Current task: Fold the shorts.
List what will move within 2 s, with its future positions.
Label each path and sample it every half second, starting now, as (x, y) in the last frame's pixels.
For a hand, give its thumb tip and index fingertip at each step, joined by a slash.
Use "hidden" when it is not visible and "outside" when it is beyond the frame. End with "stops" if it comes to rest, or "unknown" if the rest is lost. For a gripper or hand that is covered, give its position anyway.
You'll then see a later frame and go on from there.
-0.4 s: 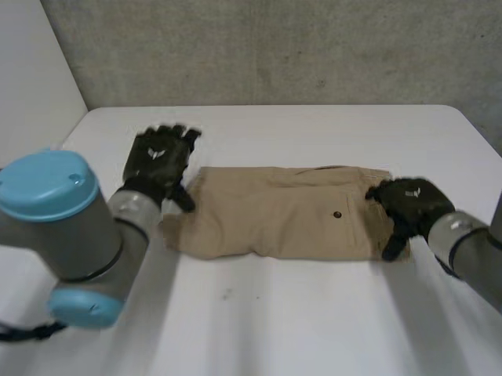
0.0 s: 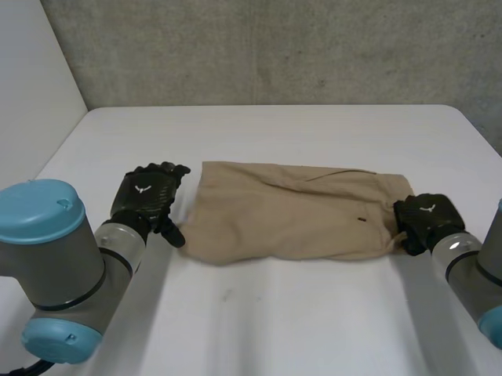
tan shorts: (295, 212) (276, 207) (267, 222) (266, 235) (265, 235)
left robot hand: (180, 243)/(188, 170) (174, 237)/(180, 164) (184, 209)/(191, 131) (215, 244)/(217, 176) (194, 205)/(192, 128)
right robot hand: (406, 245)/(398, 224) (279, 243)/(258, 221) (261, 213)/(238, 160) (294, 231)/(277, 169) (341, 197)/(330, 129)

